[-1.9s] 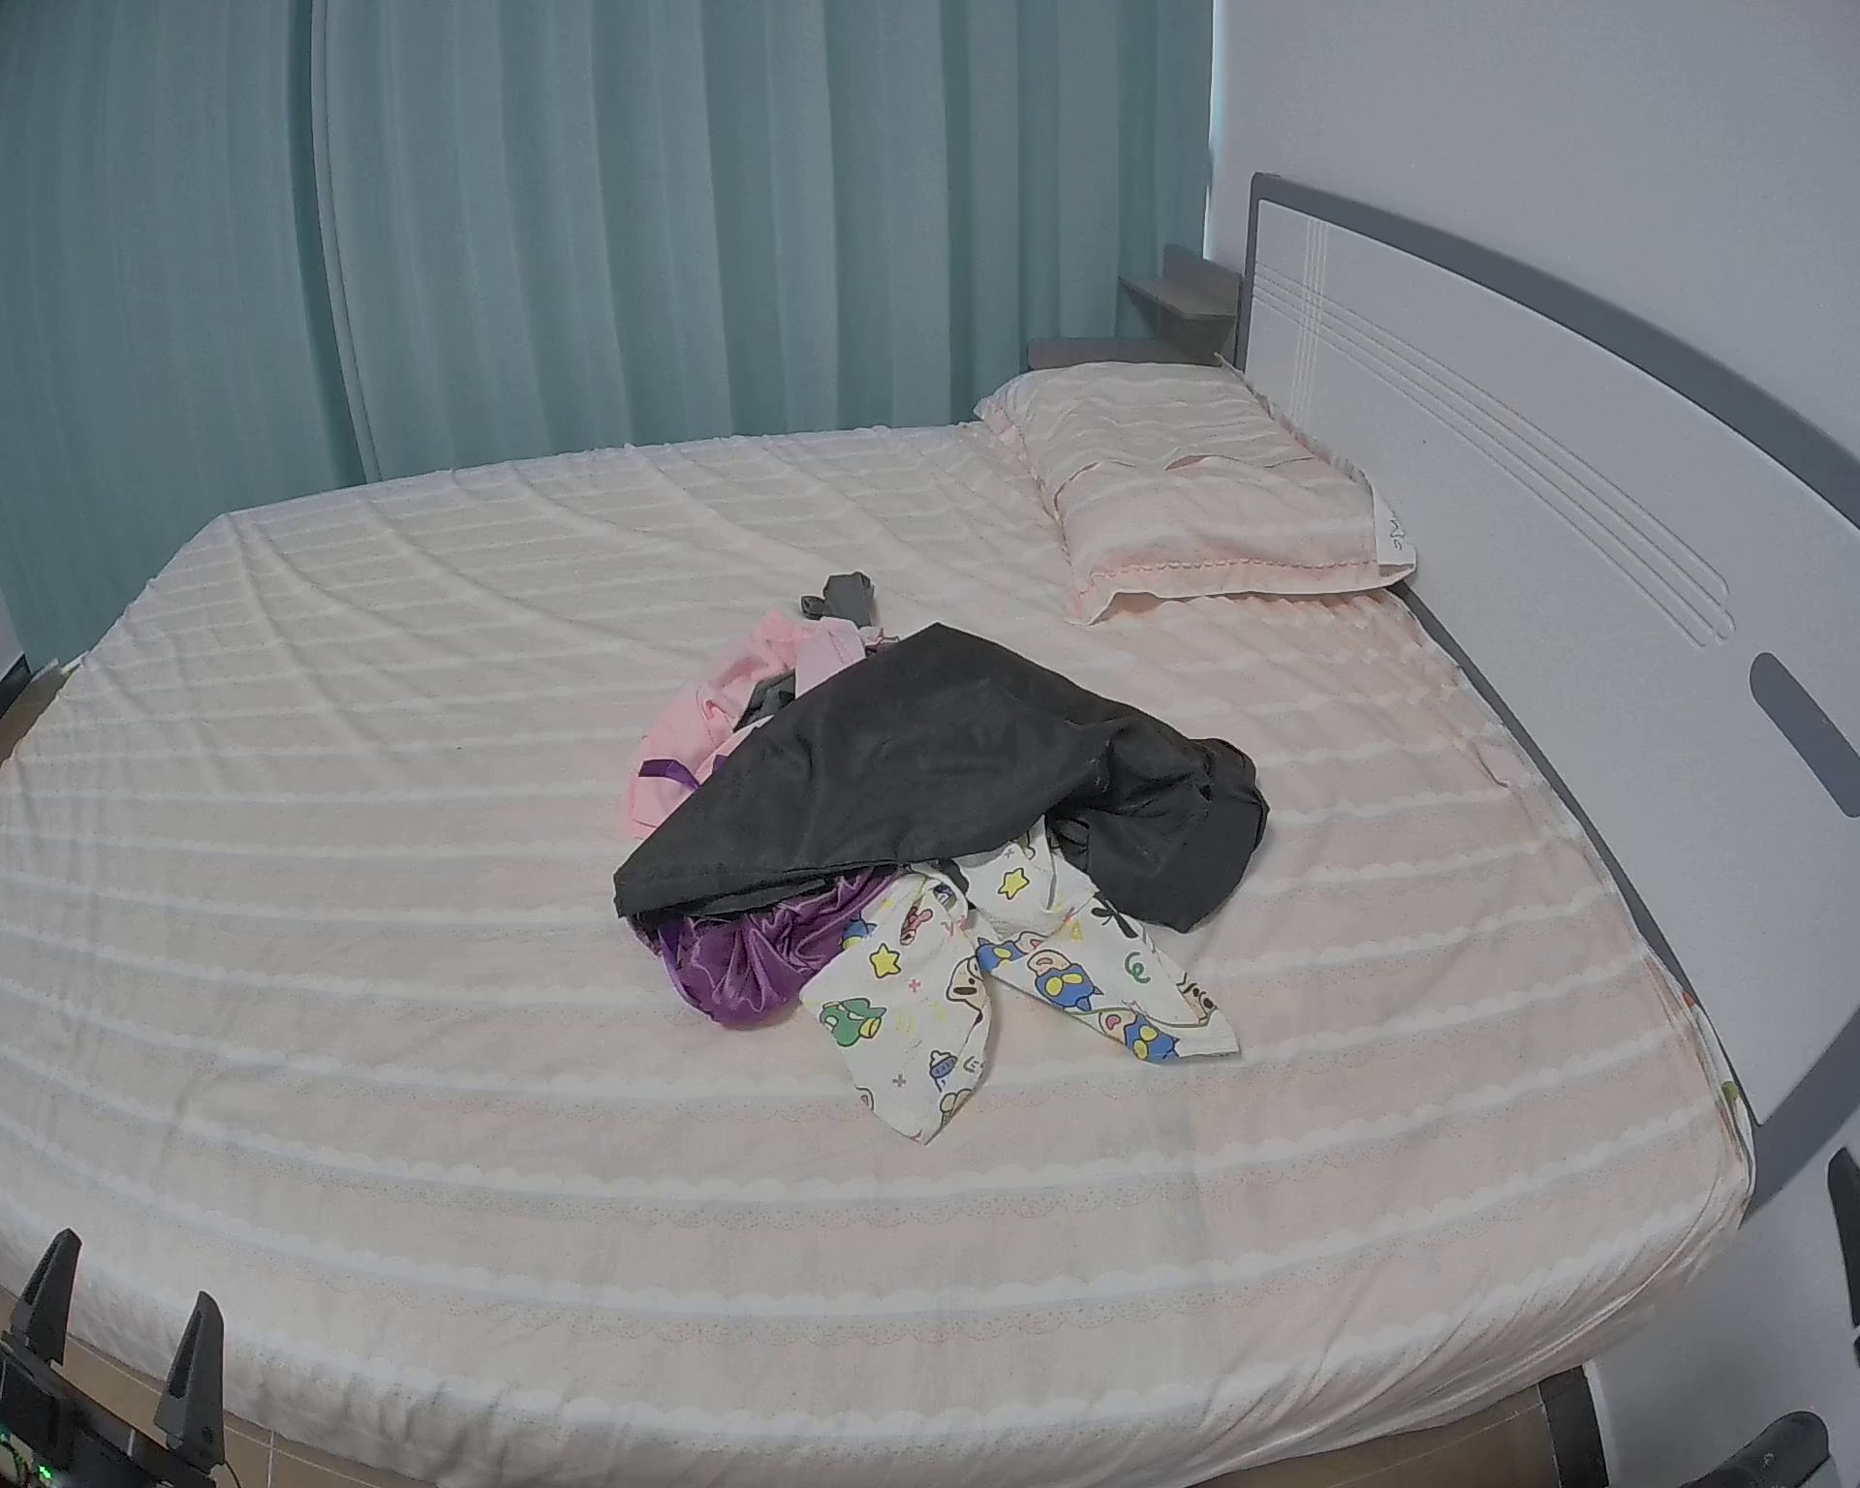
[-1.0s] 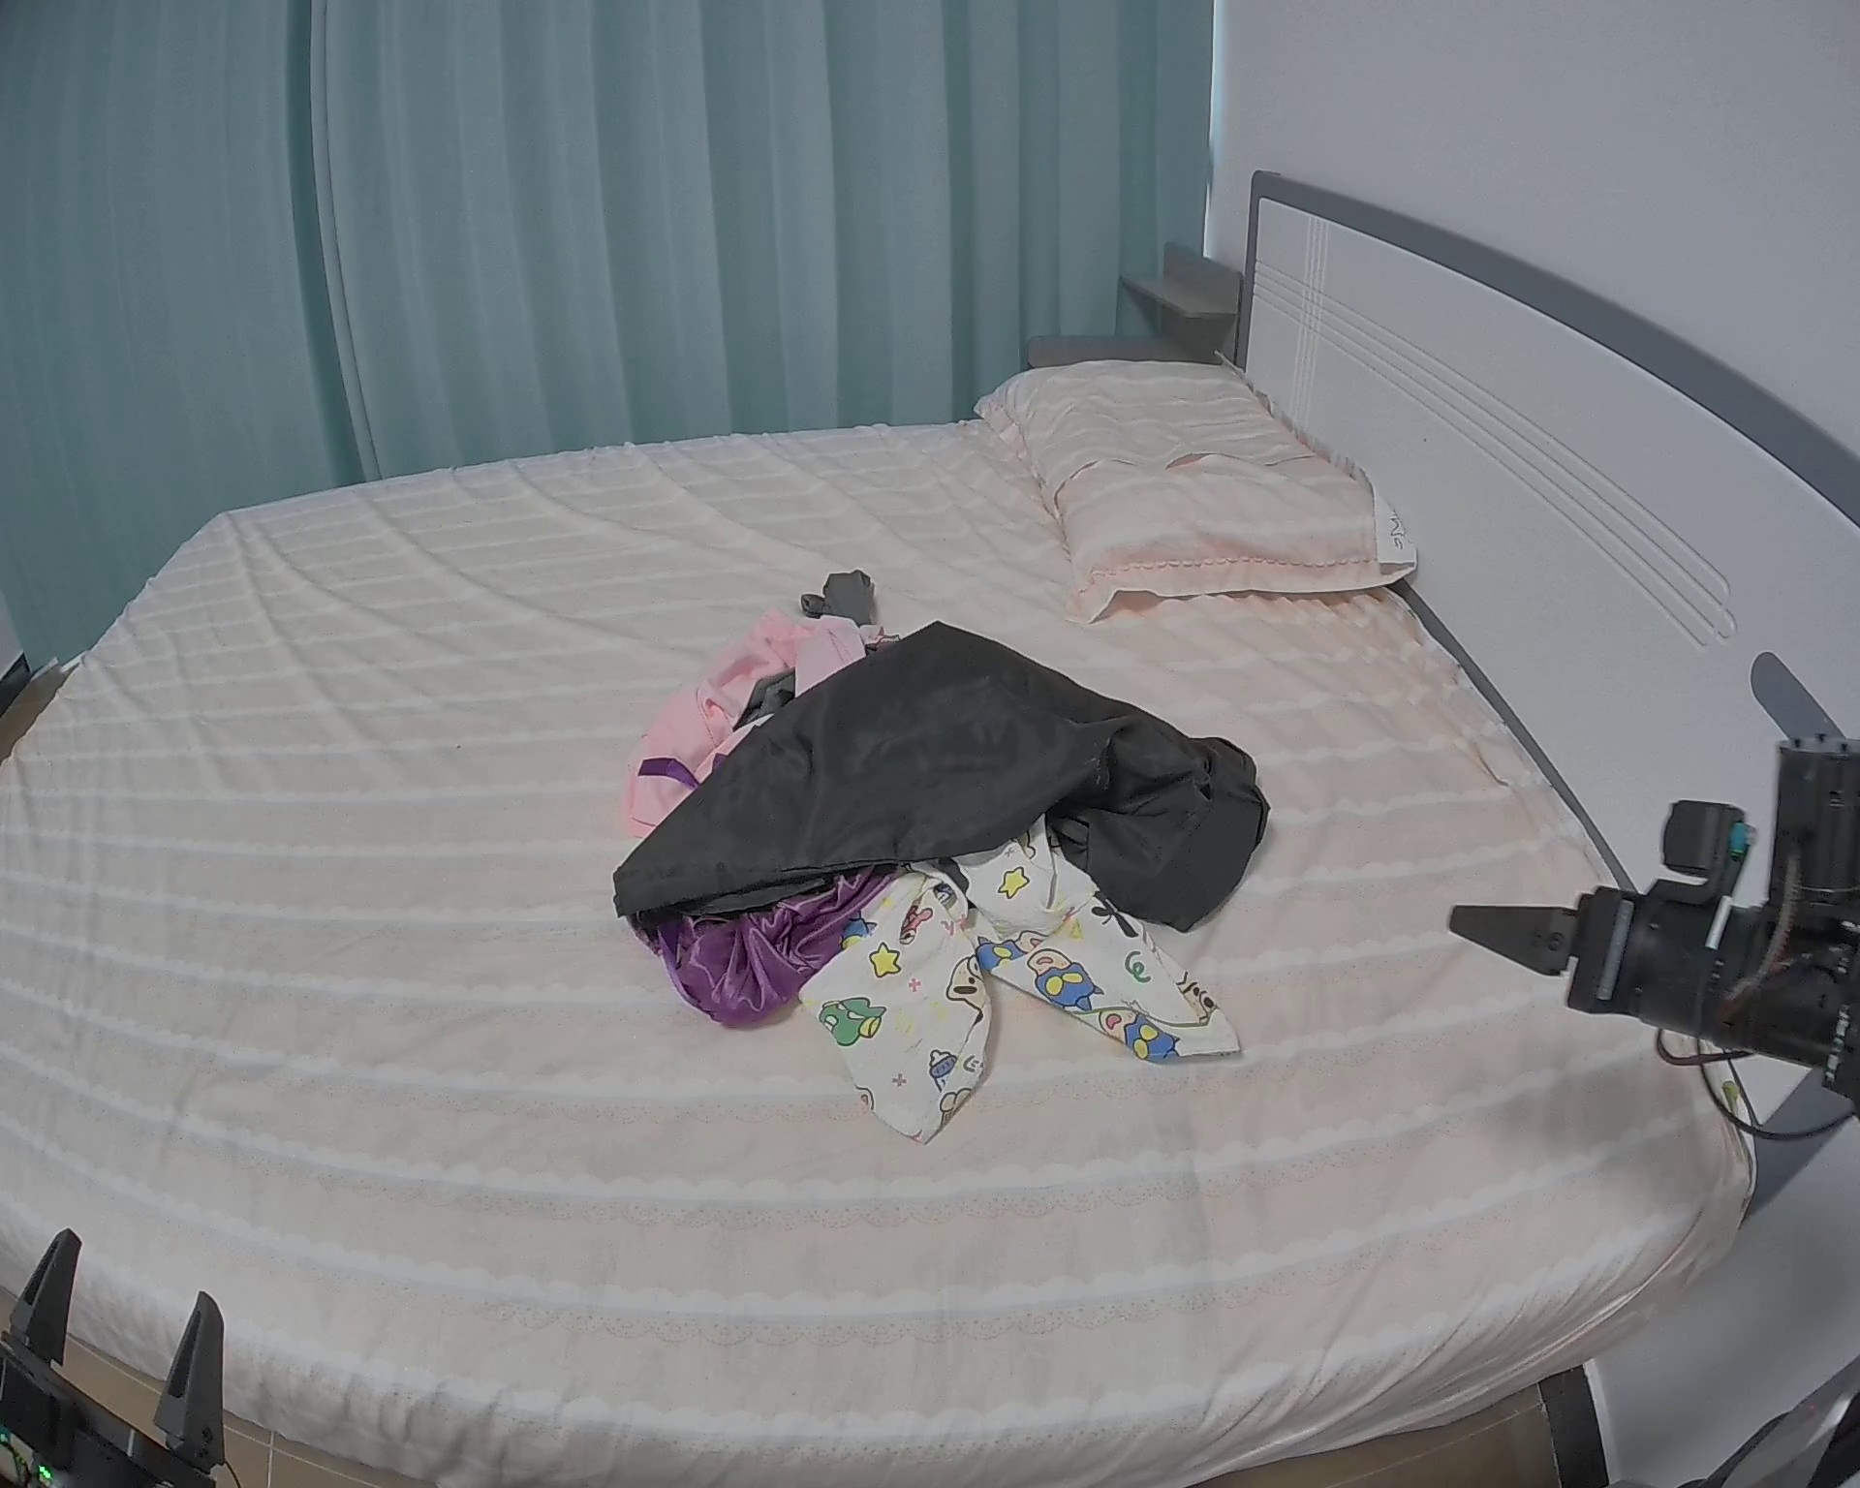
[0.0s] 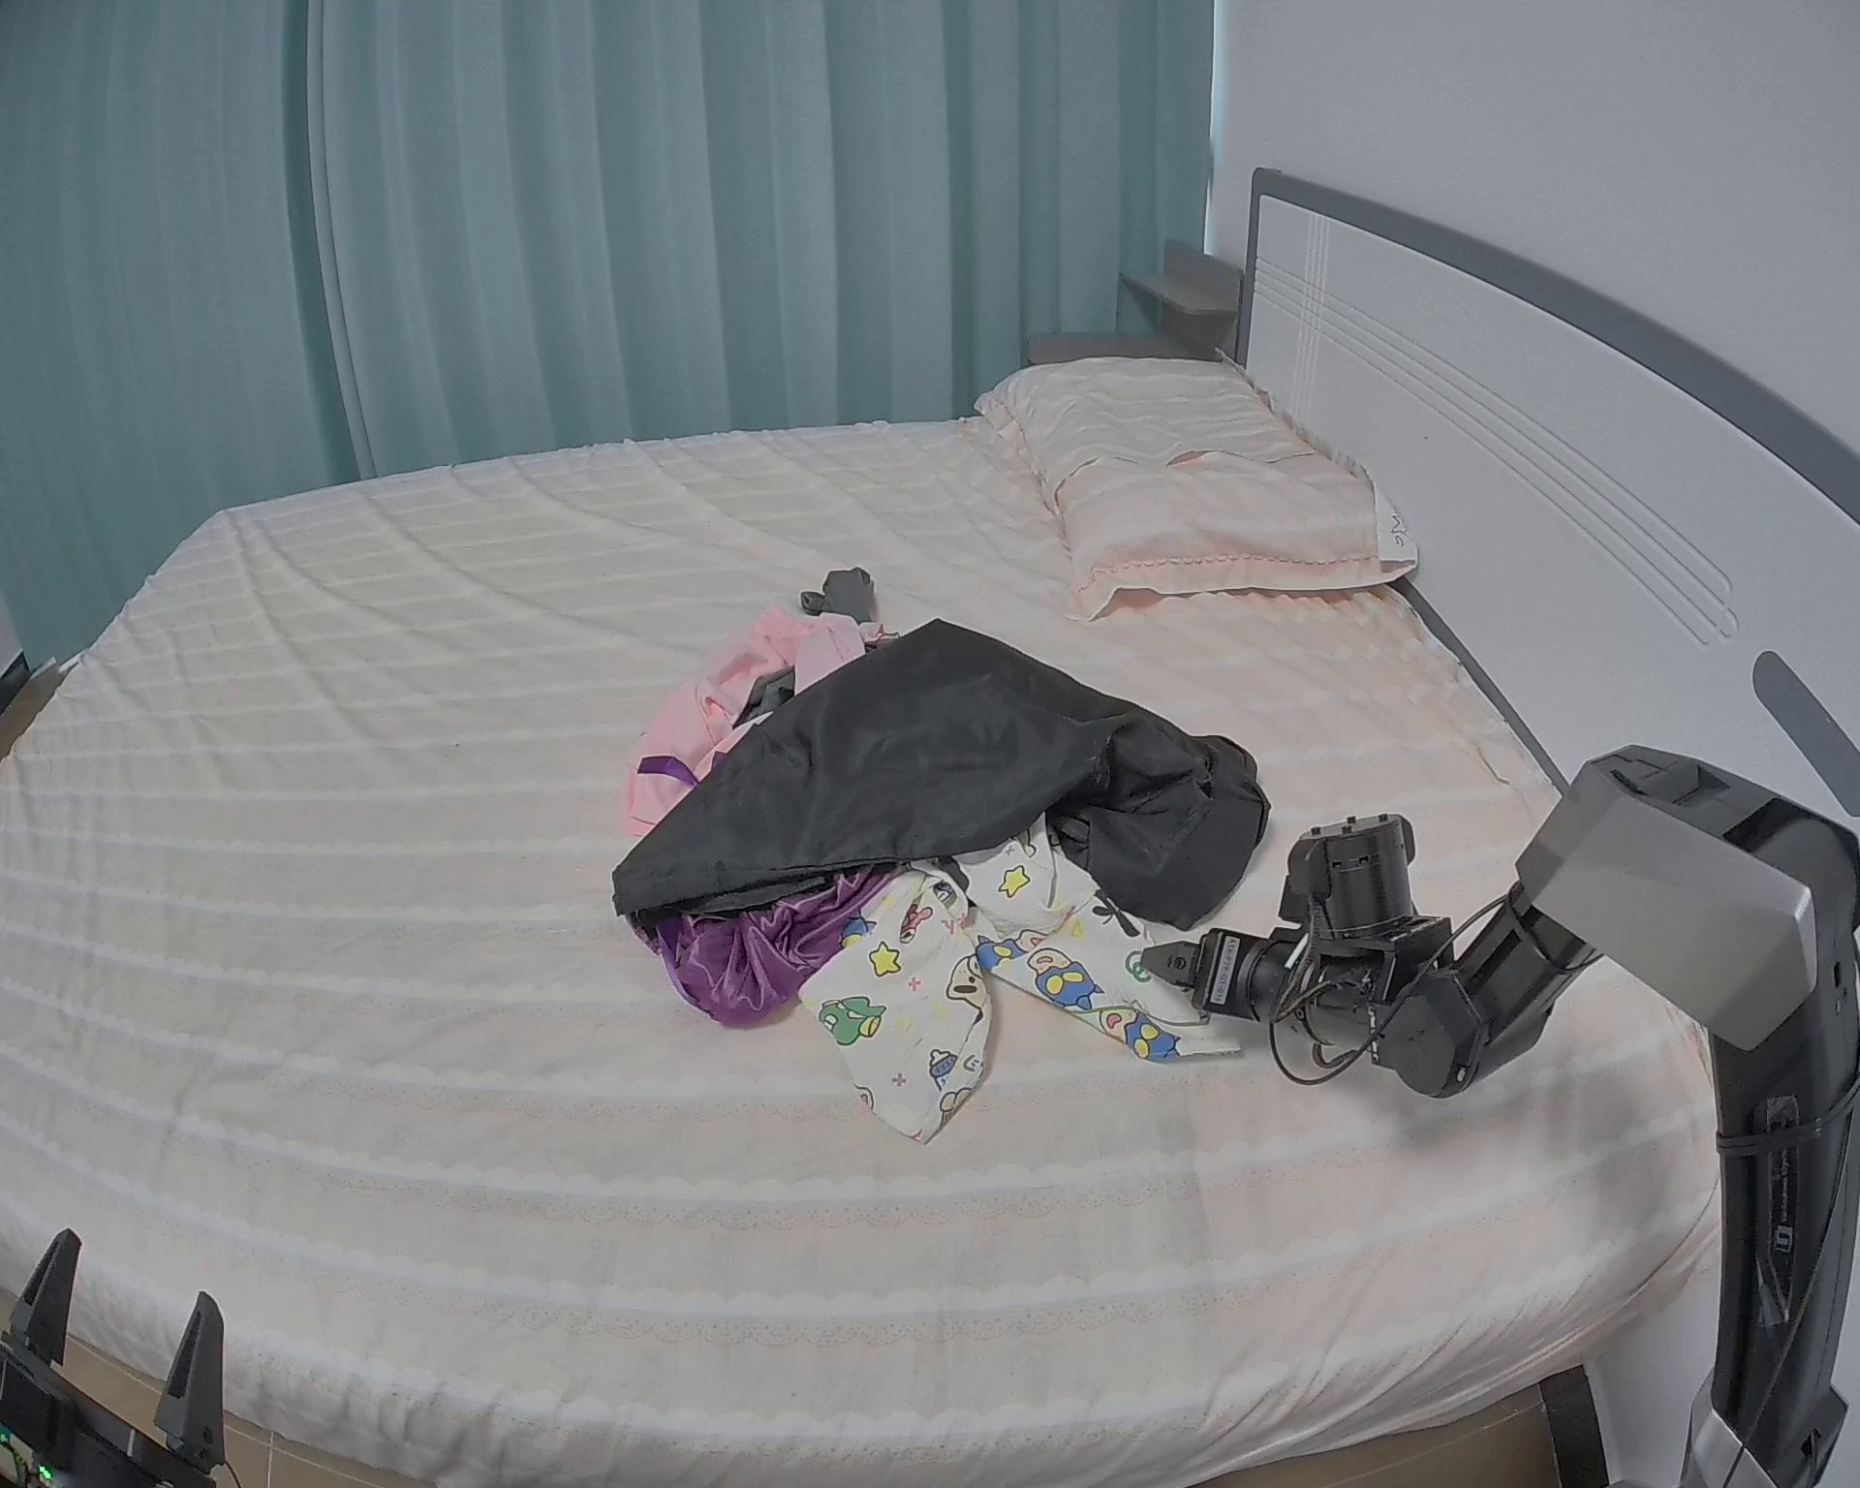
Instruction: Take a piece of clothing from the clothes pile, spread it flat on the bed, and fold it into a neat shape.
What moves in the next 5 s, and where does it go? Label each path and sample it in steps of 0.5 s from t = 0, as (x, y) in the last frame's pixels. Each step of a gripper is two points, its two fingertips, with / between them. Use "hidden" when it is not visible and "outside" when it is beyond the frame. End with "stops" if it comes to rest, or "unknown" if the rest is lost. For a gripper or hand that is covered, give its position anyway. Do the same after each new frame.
white cartoon-print pajama shirt: (988, 947) (988, 947) (988, 947) (990, 947) (1001, 963) (1024, 984) (1053, 994) (1089, 990) (1126, 976) (1158, 988) (1191, 1000)
robot's left gripper: (76, 1237)/(205, 1297) (76, 1237)/(205, 1297) (76, 1237)/(205, 1297) (76, 1237)/(205, 1297) (76, 1236)/(205, 1297) (79, 1233)/(212, 1302) (86, 1113)/(220, 1232) (425, 1088)/(571, 1231) (741, 1167)/(911, 1274) (816, 1120)/(991, 1164) (851, 1048)/(1013, 1055)
robot's right gripper: (1152, 956)/(1260, 979) (1077, 976)/(1188, 992) (1085, 997)/(1150, 1003) (1123, 992)/(1128, 992) (1164, 1052)/(1169, 1052) (1243, 1131)/(1248, 1130) (1285, 1092)/(1288, 1091) (1333, 974)/(1335, 973) (1384, 856)/(1385, 856) (1394, 825)/(1394, 824) (1415, 853)/(1413, 850)

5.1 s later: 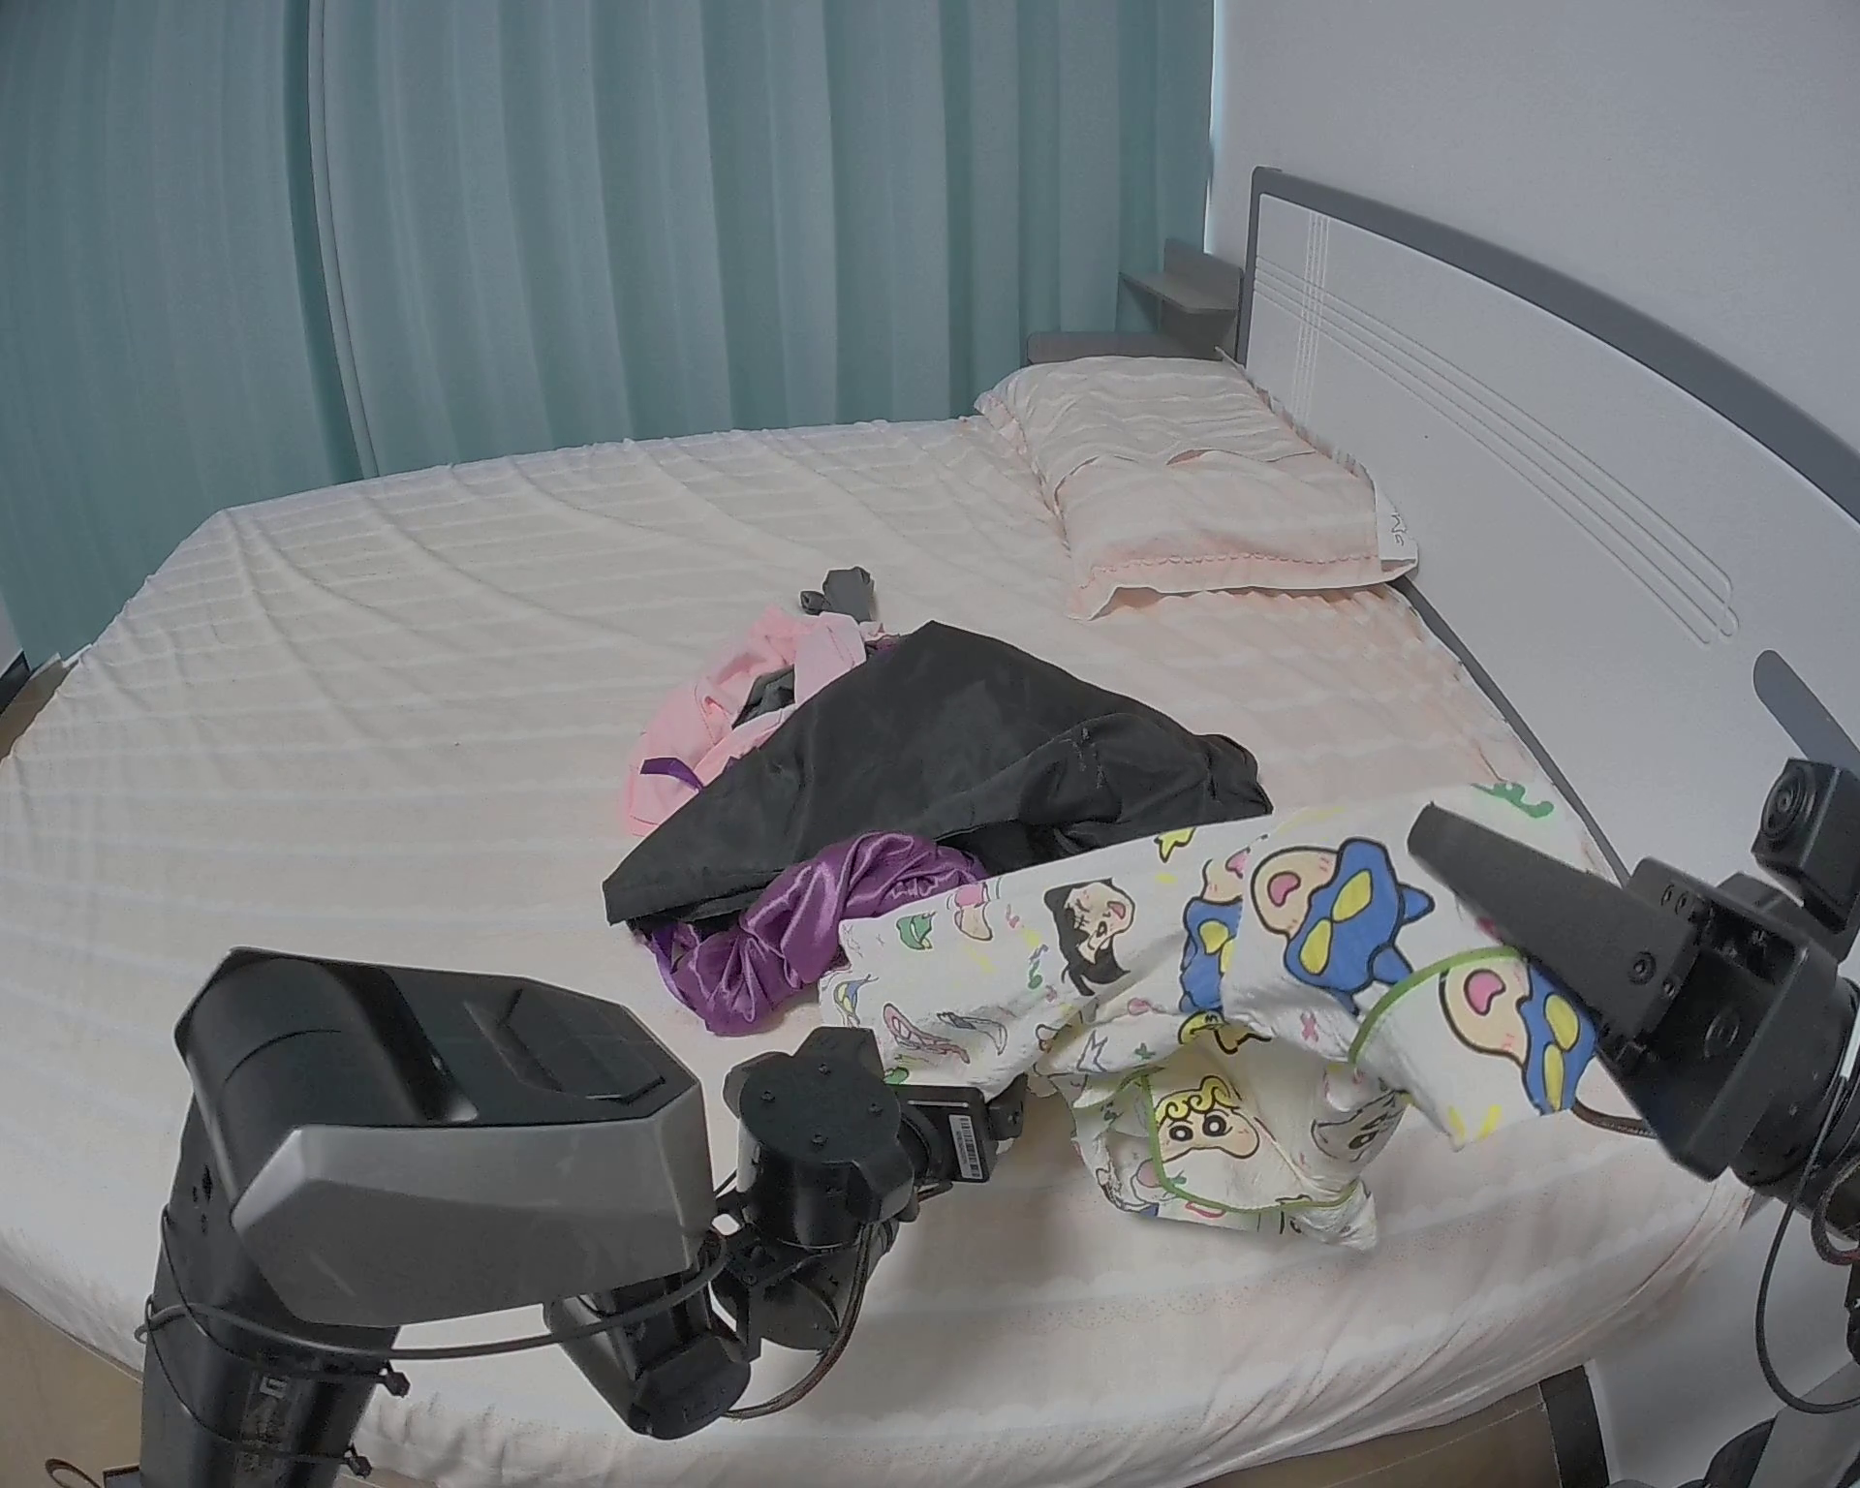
white cartoon-print pajama shirt: (1197, 1003) (1195, 995) (1193, 988) (1174, 984) (1087, 992) (1014, 1108) (995, 1119) (986, 1086) (985, 1069) (991, 1064) (1009, 1063)
robot's left gripper: (850, 1036)/(1008, 1037) (840, 1060)/(987, 1056) (841, 1096)/(847, 1095) (688, 860)/(695, 859) (557, 798)/(565, 796) (548, 1021)/(555, 1021) (596, 1060)/(604, 1059) (587, 1058)/(595, 1057) (578, 1039)/(585, 1037) (566, 1027)/(574, 1026) (562, 1018)/(569, 1016)
robot's right gripper: (1431, 824)/(1428, 822) (1467, 615)/(1466, 617) (1439, 683)/(1439, 685) (1445, 573)/(1447, 576) (1448, 625)/(1450, 627) (1332, 983)/(1335, 982) (1290, 1019)/(1293, 1018) (1309, 985)/(1312, 985) (1313, 983)/(1316, 983) (1314, 978)/(1317, 977) (1347, 929)/(1350, 929)

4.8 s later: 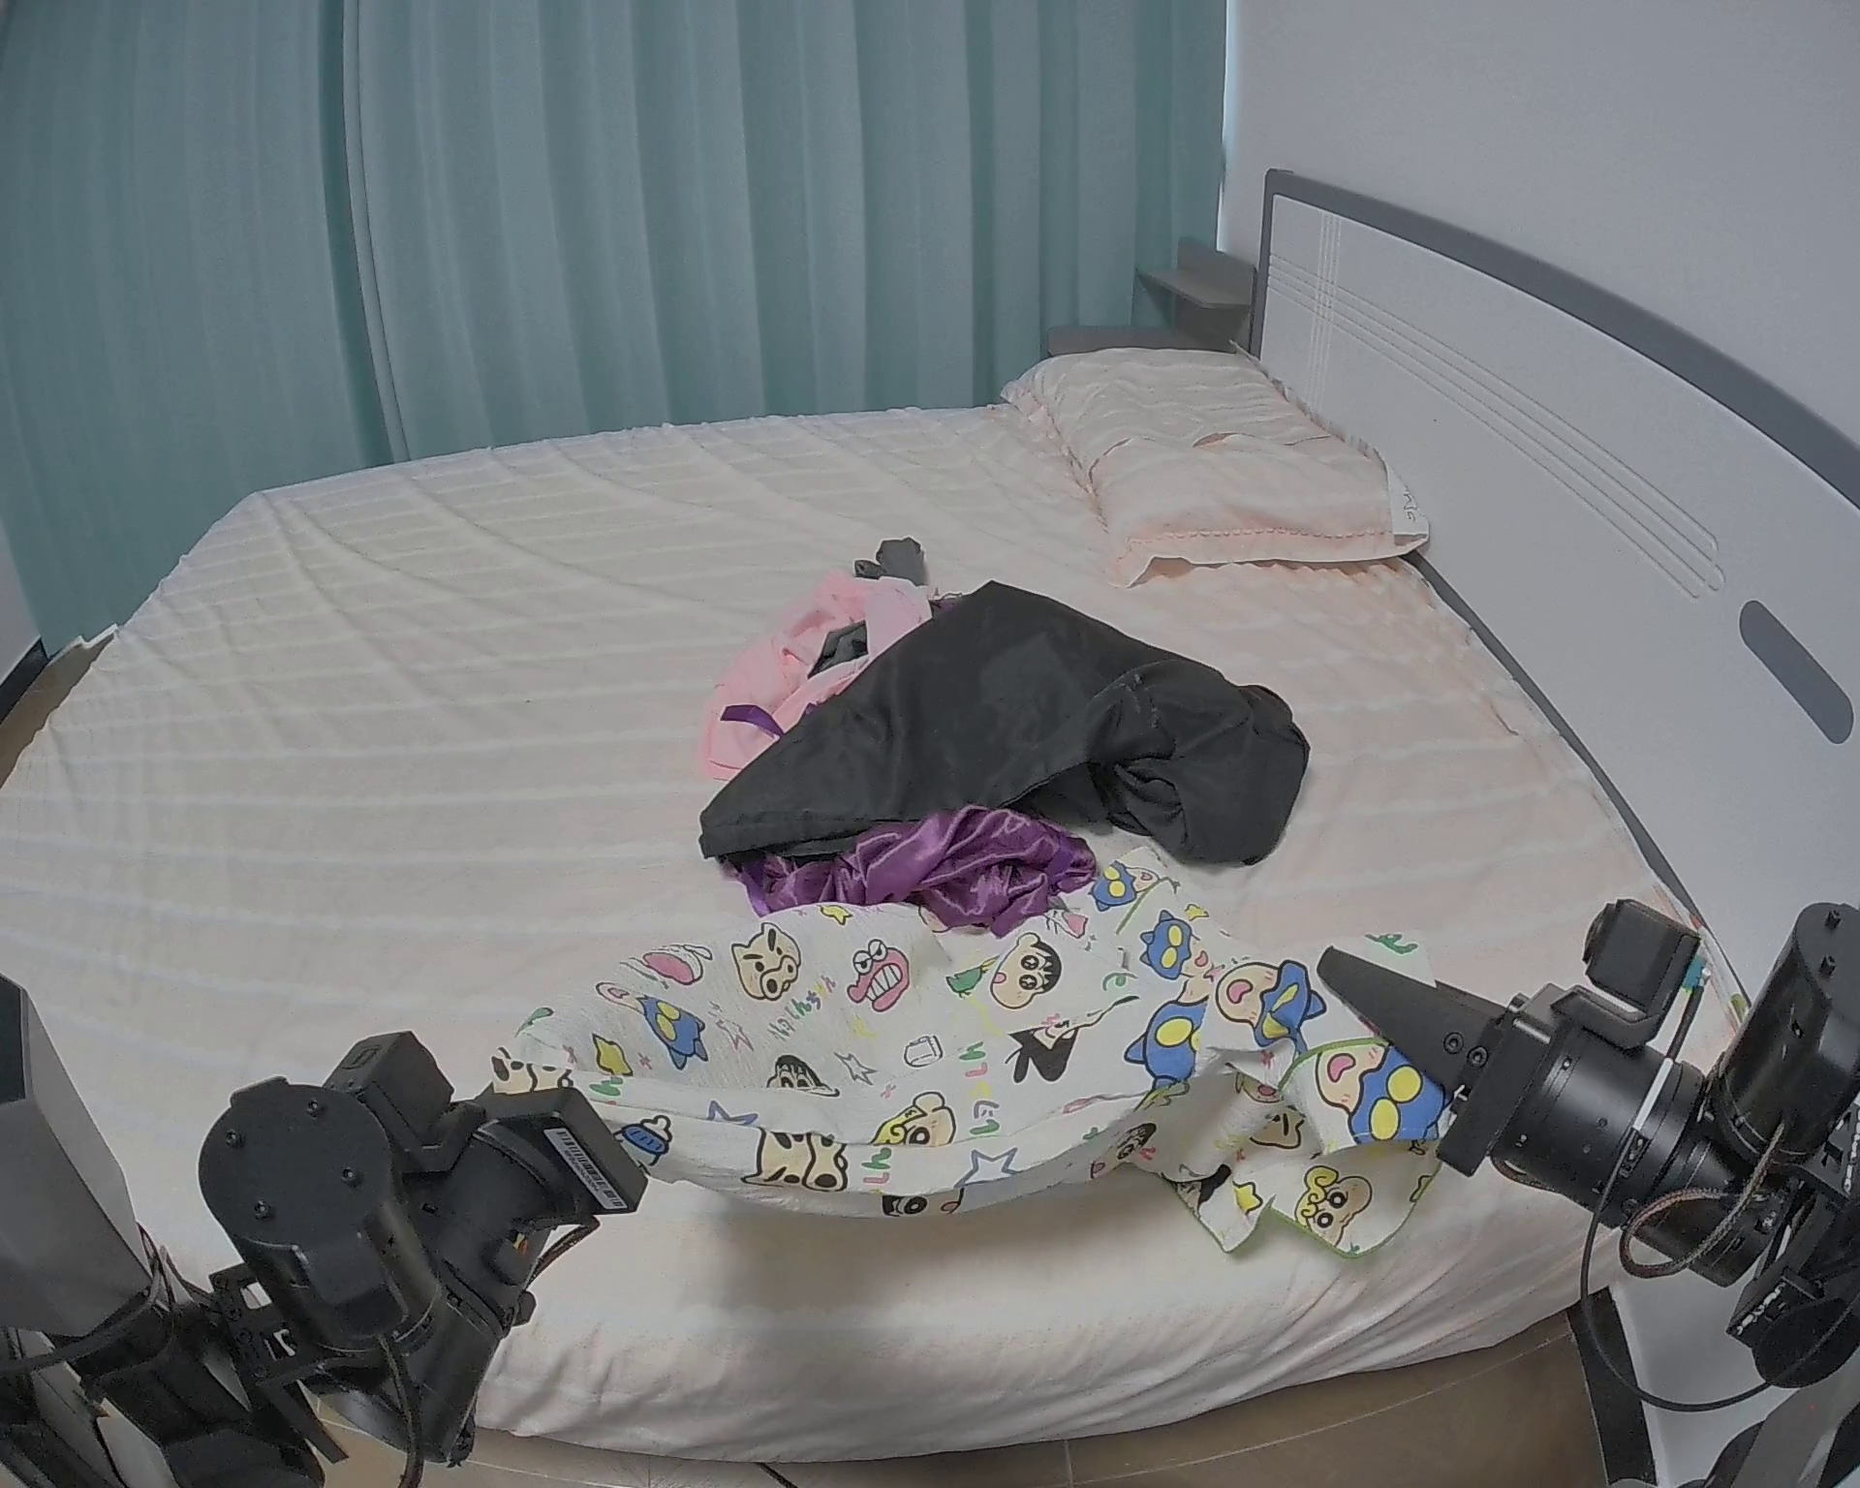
white cartoon-print pajama shirt: (994, 1061) (1033, 1066) (1051, 1073) (1066, 1080) (1081, 1087) (1083, 1098) (1084, 1101) (1086, 1051) (1087, 985) (1080, 899) (1069, 849)
robot's left gripper: (569, 1027)/(576, 1025) (554, 998)/(561, 996) (549, 978)/(556, 975) (553, 979)/(560, 976) (558, 981)/(565, 979) (563, 981)/(570, 978) (566, 981)/(572, 978) (563, 968)/(570, 965) (512, 903)/(519, 900) (392, 703)/(399, 699) (345, 599)/(352, 594)
robot's right gripper: (1330, 962)/(1334, 961) (1363, 897)/(1367, 897) (1353, 902)/(1356, 902) (1362, 874)/(1365, 874) (1362, 869)/(1365, 869) (1366, 869)/(1369, 870) (1368, 873)/(1371, 873) (1394, 847)/(1397, 848) (1521, 735)/(1522, 735) (1685, 471)/(1682, 474) (1664, 317)/(1663, 322)

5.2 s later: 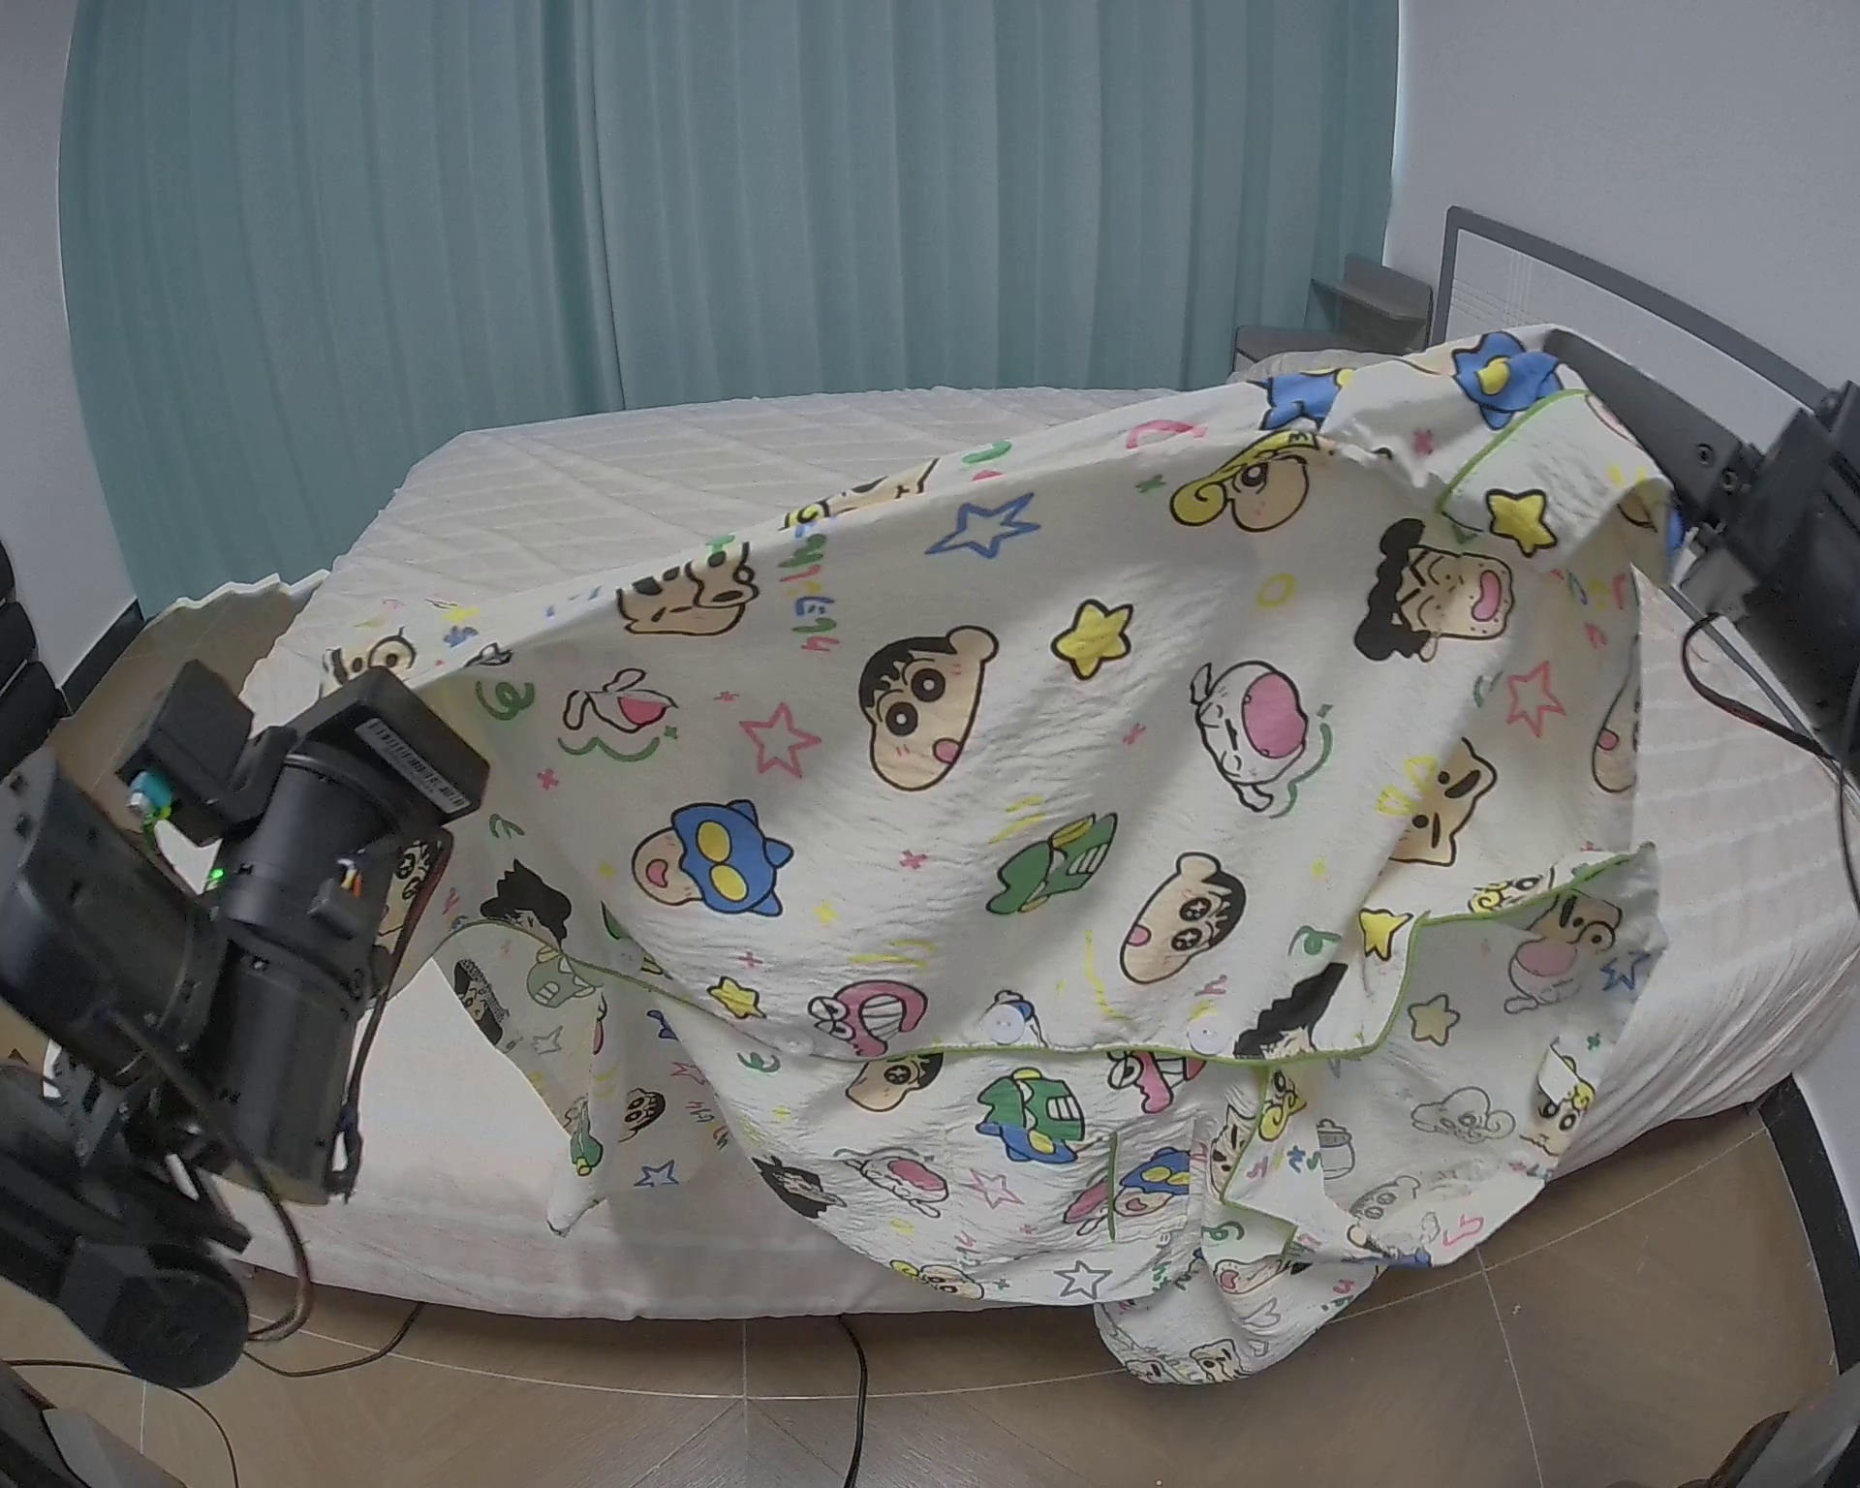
white cartoon-print pajama shirt: (1069, 866) (991, 895) (982, 962) (980, 1056) (977, 1077) stops
robot's left gripper: (391, 621)/(398, 616) (487, 636)/(494, 633) (546, 673)/(553, 670) (576, 794)/(617, 779) (501, 825)/(619, 776) (454, 821)/(568, 769) (436, 877)/(554, 820) (461, 976)/(580, 908) (466, 1034)/(579, 957) (489, 1096)/(601, 1019) (492, 1106)/(601, 1027)
robot's right gripper: (1558, 339)/(1559, 344) (1422, 415)/(1424, 418) (1349, 488)/(1353, 492) (1263, 642)/(1267, 644) (1218, 619)/(1296, 692) (1255, 641)/(1306, 739) (1303, 645)/(1357, 744) (1341, 594)/(1381, 702) (1326, 770)/(1391, 858) (1348, 980)/(1413, 1061) (1346, 983)/(1352, 991)

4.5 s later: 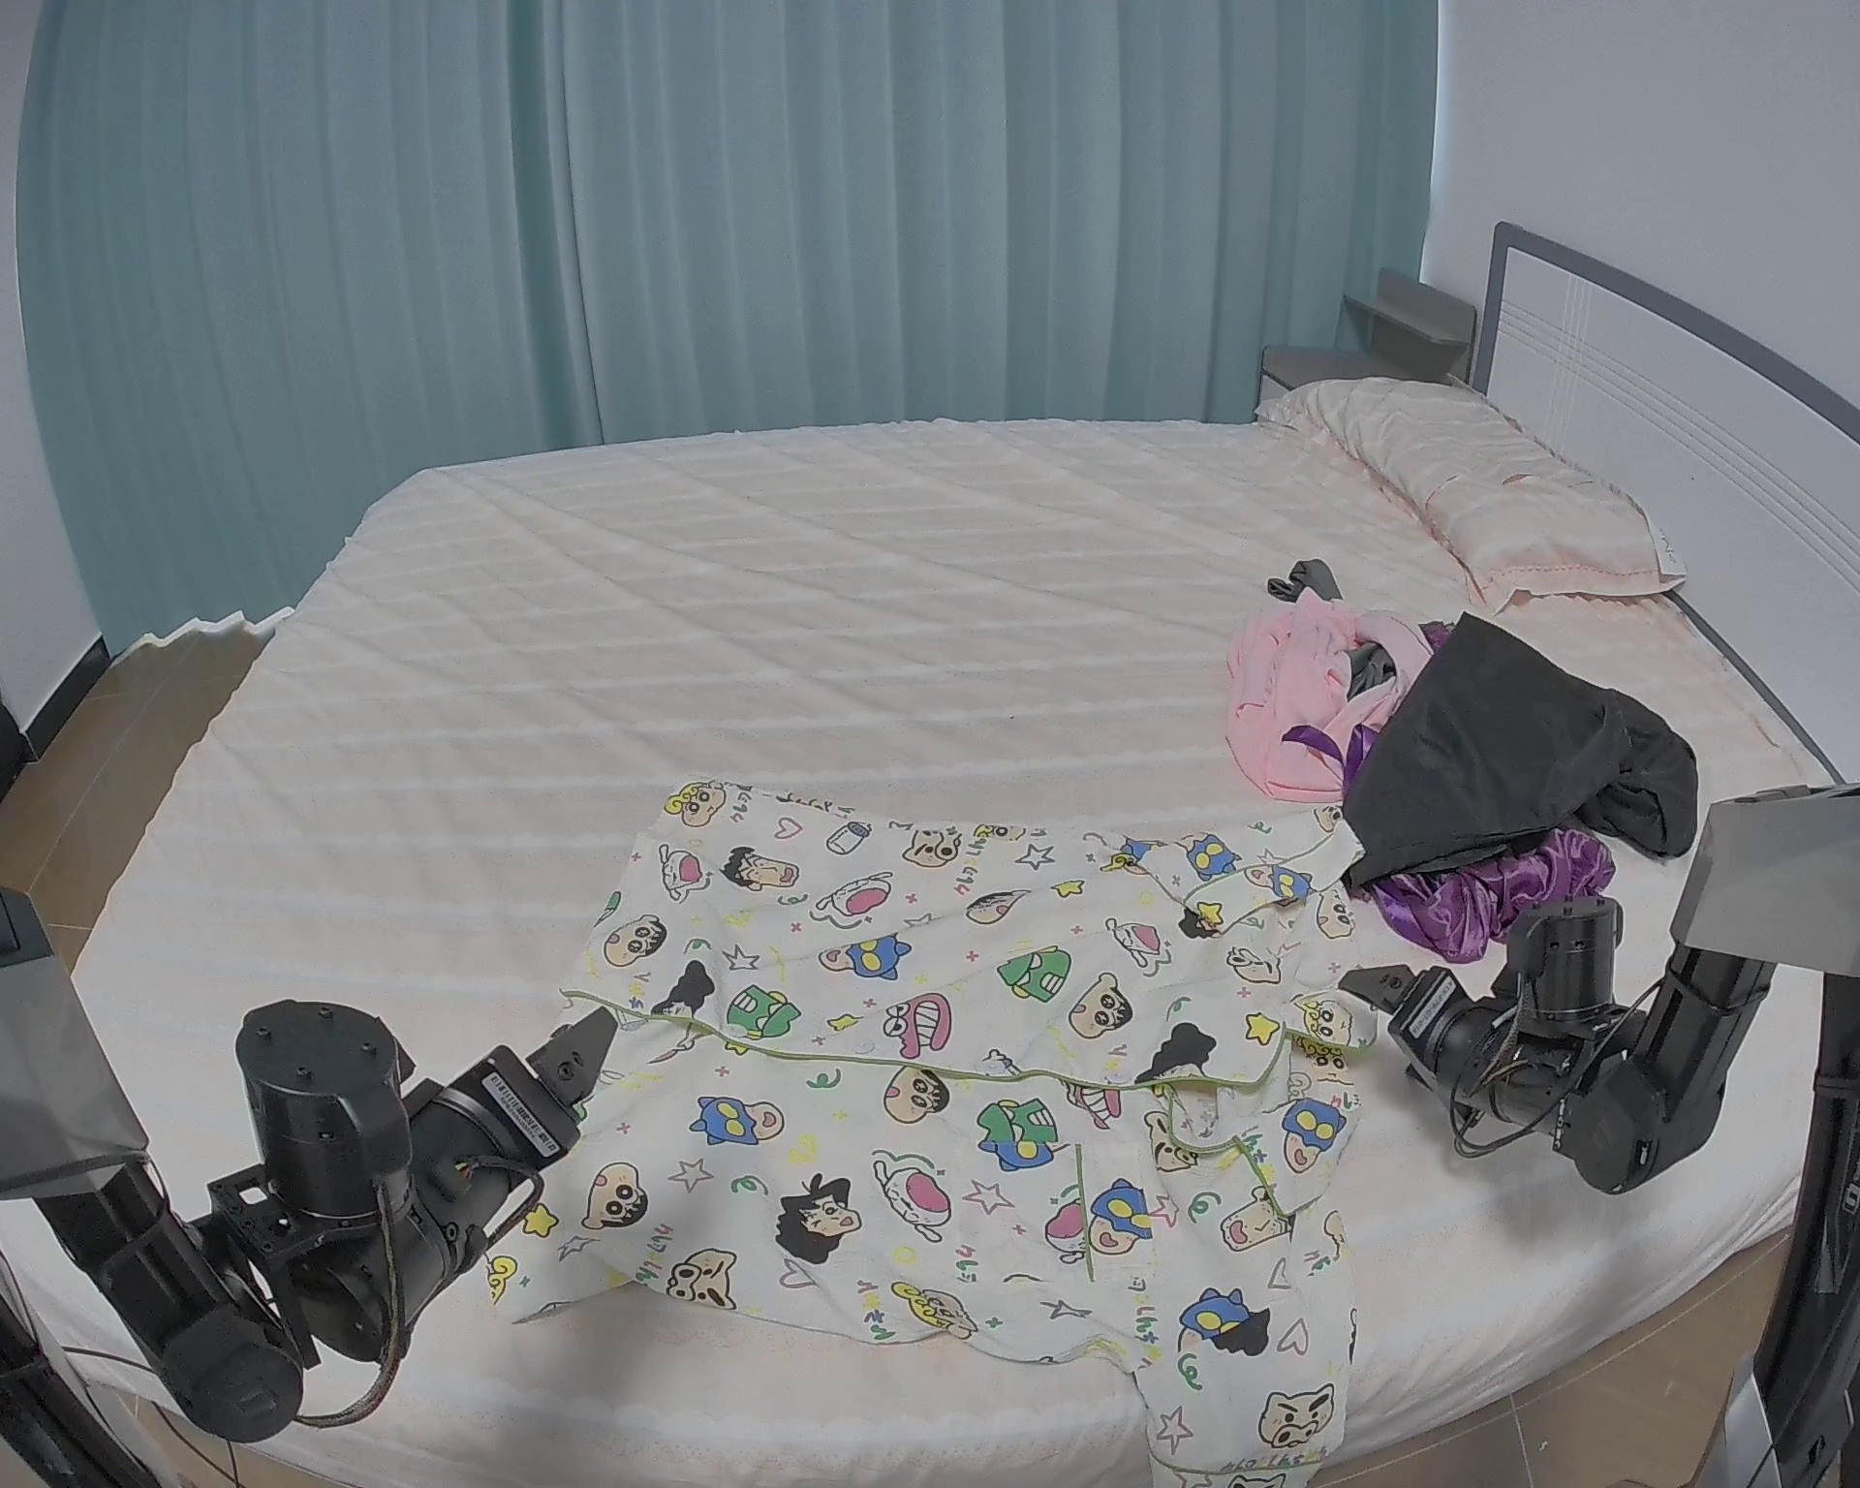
robot's left gripper: (489, 1096)/(601, 1019) (492, 1106)/(601, 1027) (483, 1161)/(585, 1080) (486, 1183)/(591, 1105) (491, 1187)/(596, 1109) (500, 1190)/(606, 1113) (507, 1193)/(613, 1115) stops
robot's right gripper: (1348, 980)/(1413, 1061) (1346, 983)/(1352, 991) (1337, 913)/(1340, 917) (1265, 849)/(1270, 854) (1239, 817)/(1305, 907) (1253, 868)/(1348, 924) (1315, 944)/(1419, 985) (1338, 1036)/(1430, 1070) (1334, 1094)/(1421, 1127) (1360, 1065)/(1441, 1106) (1328, 995)/(1402, 1050)

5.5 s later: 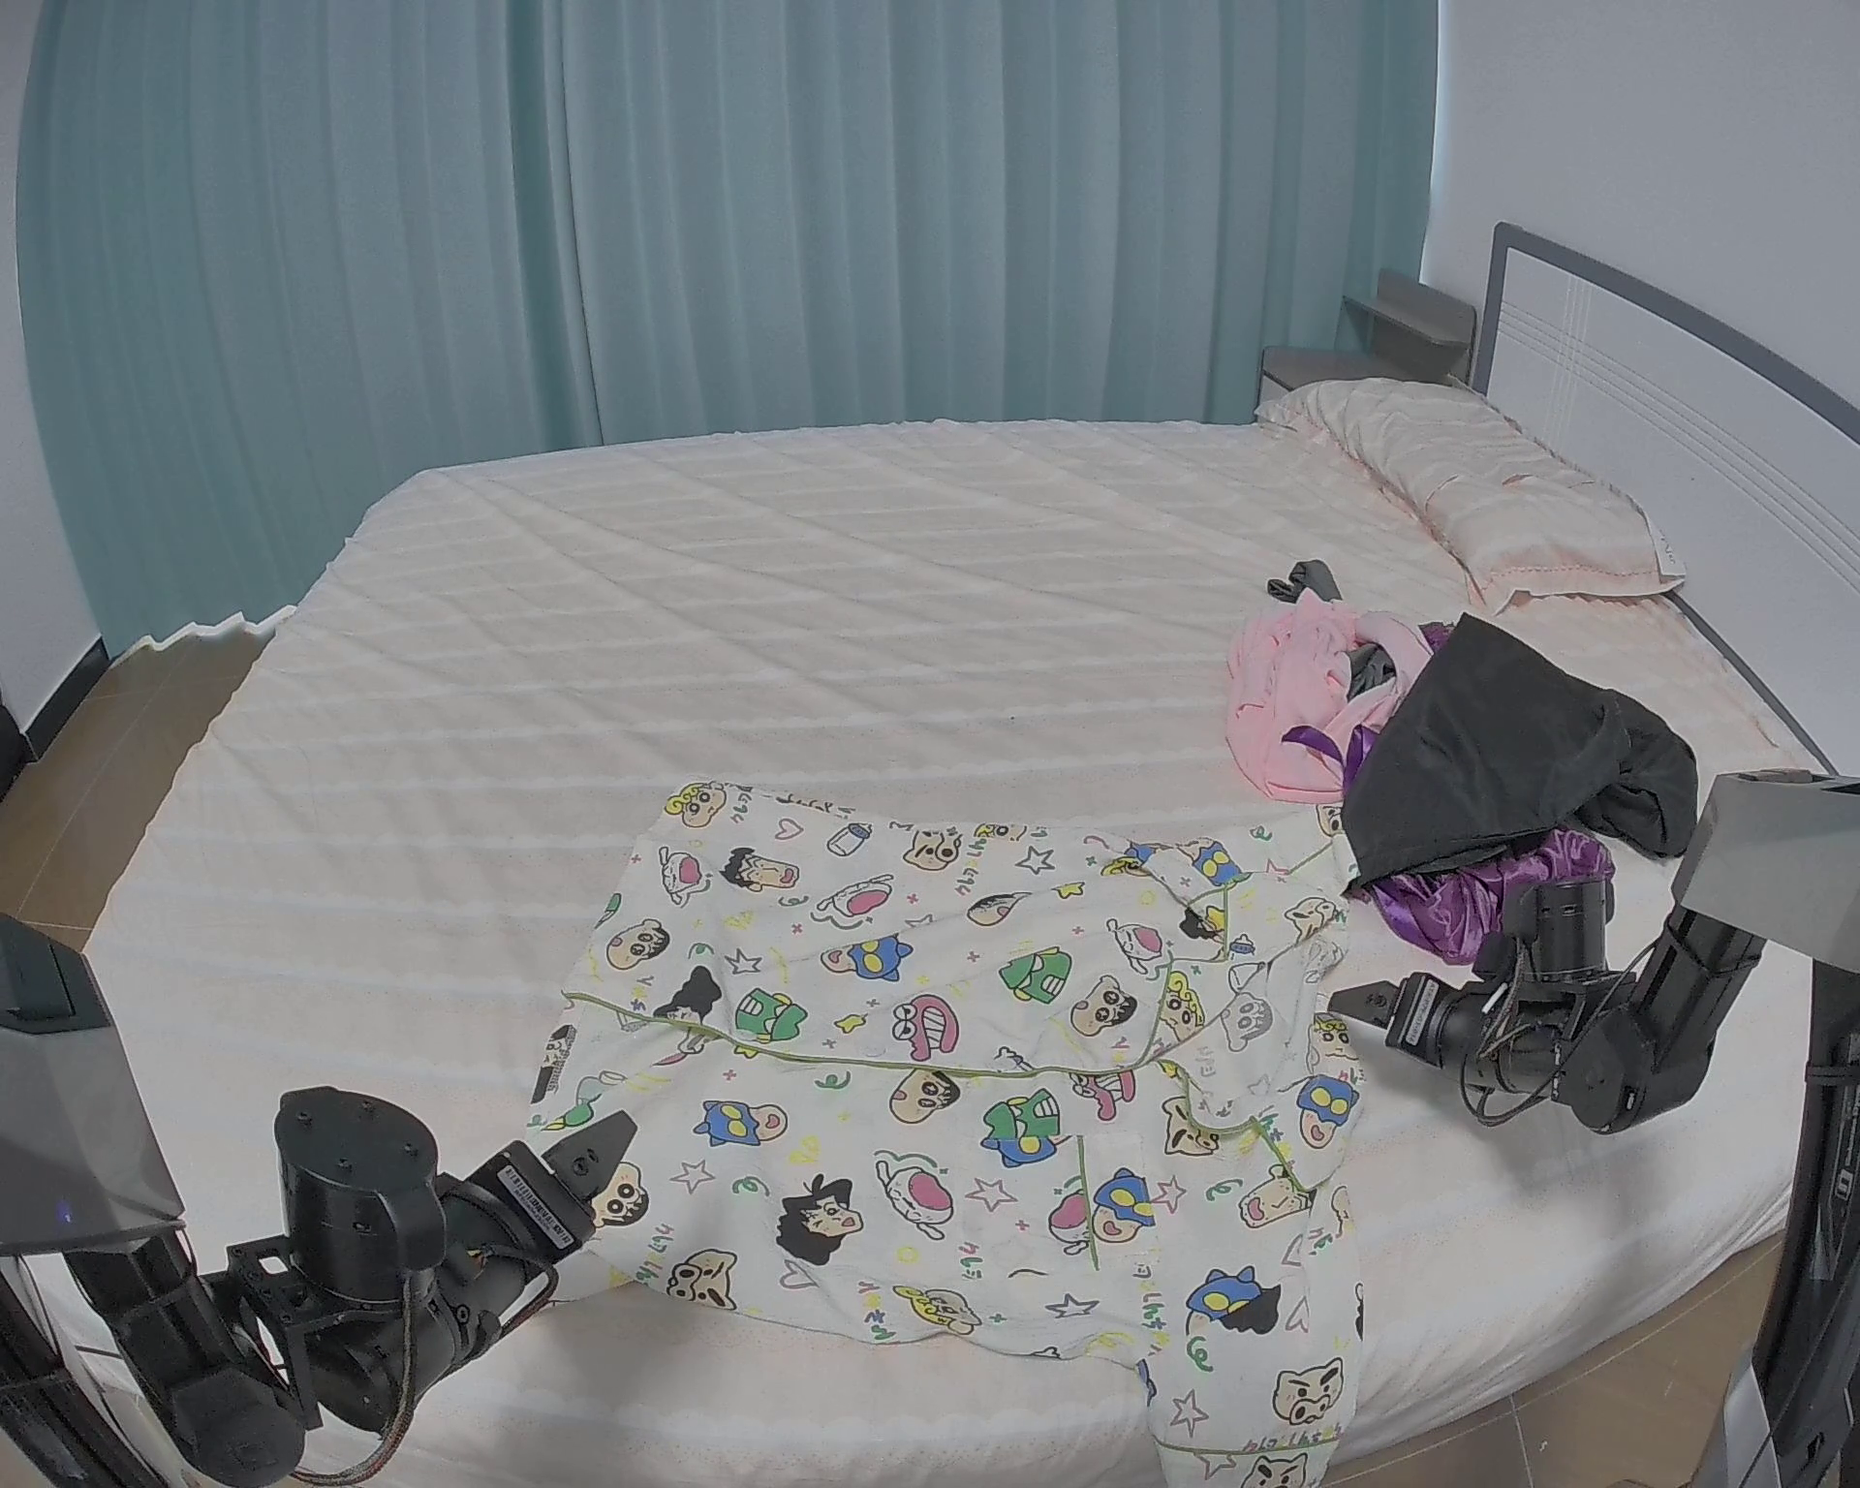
robot's right gripper: (1336, 1001)/(1419, 1046) (1271, 1017)/(1364, 1047) (1324, 1031)/(1329, 1033) (1422, 1052)/(1427, 1054) (1487, 1062)/(1492, 1064) (1419, 1030)/(1491, 1077) (1381, 1028)/(1435, 1063) (1439, 1008)/(1442, 1011) (1456, 1000)/(1460, 1003) (1480, 1039)/(1484, 1042) (1486, 1082)/(1489, 1085)

